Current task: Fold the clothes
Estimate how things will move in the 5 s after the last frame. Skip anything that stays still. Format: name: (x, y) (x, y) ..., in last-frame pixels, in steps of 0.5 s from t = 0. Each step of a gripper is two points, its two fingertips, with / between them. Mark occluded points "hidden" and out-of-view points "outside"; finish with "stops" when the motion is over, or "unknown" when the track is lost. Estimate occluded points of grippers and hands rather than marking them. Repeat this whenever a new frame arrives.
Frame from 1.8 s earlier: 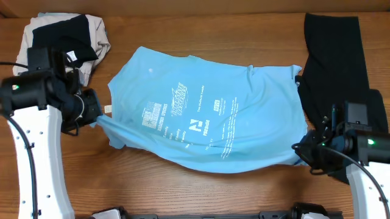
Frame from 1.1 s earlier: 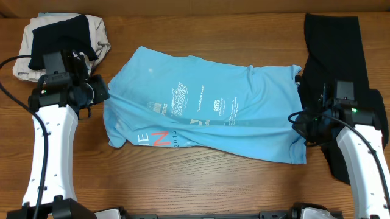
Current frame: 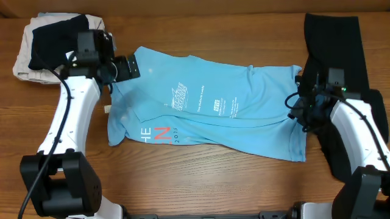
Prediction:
robot's left gripper: (108, 73)/(136, 66) (107, 99)/(135, 91) (135, 125)/(160, 121) (136, 131)/(162, 127) (137, 131)/(163, 126) (123, 124)/(150, 121) (113, 125)/(141, 125) (113, 95)/(144, 96) (112, 30)/(142, 32) (125, 36)/(151, 40) (131, 46)/(155, 51)
robot's right gripper: (291, 116)/(305, 125) (284, 119)/(300, 128) (257, 135)/(275, 143) (254, 139)/(273, 147) (255, 141)/(274, 150) (272, 136)/(289, 148) (278, 141)/(295, 153) (285, 108)/(307, 120) (293, 84)/(317, 93) stops

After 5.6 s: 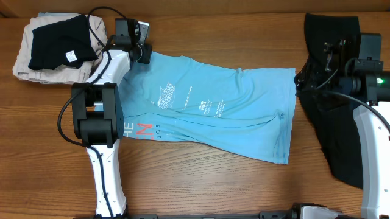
light blue printed T-shirt: (199, 104) (199, 102) (200, 102) (200, 101) (200, 101) (201, 101) (202, 101) (203, 103) (201, 114) (197, 120) (193, 121)
robot's left gripper: (141, 50)/(147, 51) (137, 41)/(137, 41) (134, 36)/(134, 36) (129, 40)/(130, 40) (129, 43)/(129, 43) (129, 43)/(129, 43) (125, 42)/(125, 42) (125, 52)/(125, 52) (122, 77)/(122, 77) (110, 99)/(128, 100) (98, 86)/(128, 85)
robot's right gripper: (296, 79)/(315, 86) (299, 59)/(312, 62) (288, 66)/(299, 68) (286, 73)/(302, 77) (286, 71)/(300, 74) (287, 71)/(296, 73) (291, 74)/(292, 74) (307, 72)/(307, 72) (300, 107)/(300, 107) (291, 126)/(303, 132) (280, 132)/(296, 140)

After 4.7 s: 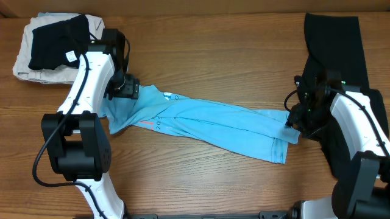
light blue printed T-shirt: (194, 121) (193, 121) (192, 122) (204, 119) (207, 117) (198, 116) (189, 116) (185, 116) stops
robot's left gripper: (107, 96)/(133, 97) (90, 71)/(121, 69) (87, 63)/(118, 59) (84, 64)/(115, 59) (84, 65)/(115, 60) (84, 65)/(115, 60) (85, 65)/(116, 60) (90, 69)/(120, 64) (92, 71)/(122, 67) stops
robot's right gripper: (286, 127)/(302, 136) (278, 135)/(294, 144) (282, 139)/(282, 140) (317, 116)/(317, 116) (278, 105)/(278, 105) (231, 104)/(231, 104) (191, 111)/(205, 110) (220, 116)/(237, 114) (224, 117)/(232, 116) (210, 114)/(212, 113) (179, 139)/(197, 133)

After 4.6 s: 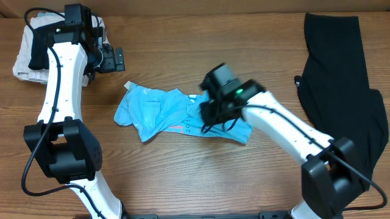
light blue printed T-shirt: (184, 115) (185, 116) (185, 116) (185, 116) (186, 117) (170, 111) (186, 114) (194, 115) (197, 116) stops
robot's left gripper: (92, 71)/(122, 66) (95, 74)/(124, 69) (117, 98)/(142, 96) (122, 107)/(145, 107) (135, 115)/(135, 115) (118, 88)/(118, 88) (167, 90)/(167, 90) (210, 98)/(229, 109) (200, 82)/(225, 92) (182, 90)/(208, 98) (178, 123)/(202, 133)
robot's right gripper: (201, 121)/(203, 121) (189, 132)/(208, 127) (245, 100)/(270, 105) (250, 102)/(275, 107) (258, 104)/(269, 106) (260, 106)/(268, 107) (266, 106)/(269, 107) (278, 105)/(281, 106) (261, 101)/(277, 107) (244, 111)/(264, 118) (259, 105)/(279, 114)

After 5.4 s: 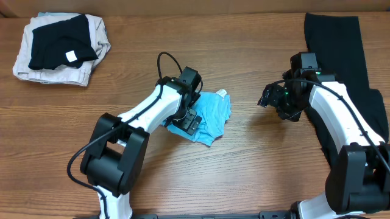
light blue printed T-shirt: (197, 115) (188, 80) (186, 78) (186, 78) (185, 77) (164, 69) (111, 47) (58, 26) (42, 23) (50, 33) (57, 40)
robot's left gripper: (166, 114)/(190, 127) (140, 68)/(162, 83) (189, 71)/(205, 95) (189, 85)/(204, 108) (190, 94)/(195, 102) (180, 91)/(181, 92) (148, 17)/(149, 18) (51, 2)/(53, 2) outside (58, 29)/(59, 29) (75, 21)/(105, 18)

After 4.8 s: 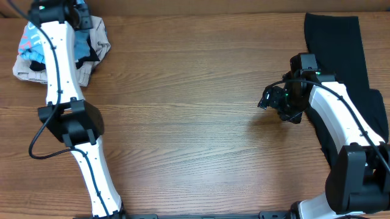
robot's left gripper: (69, 22)/(94, 18) (66, 15)/(98, 11) (45, 49)/(73, 41) (45, 46)/(72, 36) outside outside outside/(40, 29) stops
robot's right gripper: (259, 106)/(280, 116) (259, 106)/(281, 116) (259, 106)/(281, 116) (260, 106)/(282, 115) (294, 40)/(329, 51) (322, 4)/(363, 17) outside (330, 48)/(368, 56) (299, 108)/(329, 112) (288, 120)/(317, 124) (283, 122)/(311, 124)

